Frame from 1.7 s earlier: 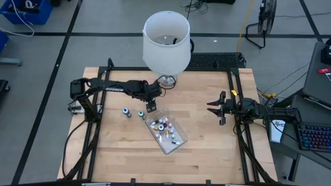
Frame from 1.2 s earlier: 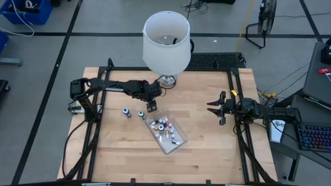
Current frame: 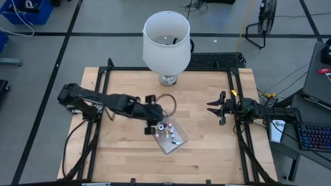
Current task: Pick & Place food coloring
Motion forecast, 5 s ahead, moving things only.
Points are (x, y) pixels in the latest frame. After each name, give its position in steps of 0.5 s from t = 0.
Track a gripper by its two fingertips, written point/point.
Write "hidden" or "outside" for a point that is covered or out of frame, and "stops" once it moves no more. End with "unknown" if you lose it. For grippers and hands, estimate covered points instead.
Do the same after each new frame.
robot's left gripper: (162, 112)/(162, 118) (165, 110)/(165, 115) (165, 110)/(166, 115) (164, 109)/(165, 114) (163, 111)/(163, 116) (163, 111)/(164, 116) (164, 109)/(164, 114) (162, 108)/(162, 113) (161, 109)/(162, 114) (163, 104)/(165, 116) (140, 101)/(143, 113)

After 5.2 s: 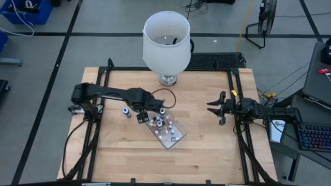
blue food coloring bottle: (127, 113) hidden hidden hidden hidden hidden (147, 112) hidden hidden hidden hidden
robot's left gripper: (137, 100)/(140, 112) (122, 103)/(130, 112) (121, 108)/(129, 116) (122, 108)/(130, 117) (124, 110)/(128, 114) (123, 109)/(126, 113) (142, 106)/(144, 110) (163, 113)/(164, 119) (166, 123)/(166, 129) (165, 129)/(165, 134) (163, 131)/(163, 136)

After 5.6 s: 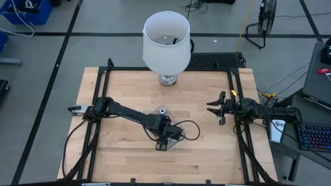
robot's left gripper: (165, 130)/(164, 138) (160, 113)/(161, 121) (137, 103)/(140, 110) (136, 108)/(139, 117) (140, 109)/(141, 117) (141, 111)/(142, 118) (137, 109)/(139, 113) (141, 101)/(144, 106) (173, 112)/(172, 118) (177, 127)/(176, 132) (181, 130)/(179, 135)

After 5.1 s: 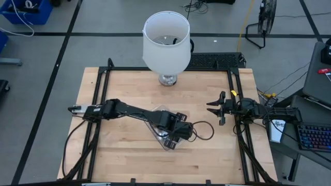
robot's left gripper: (181, 129)/(179, 134) (182, 132)/(180, 137) (183, 129)/(180, 138) (183, 120)/(180, 133) (127, 71)/(135, 83) (138, 88)/(141, 100) (135, 90)/(137, 101) (125, 90)/(127, 101) (127, 94)/(129, 104) stops

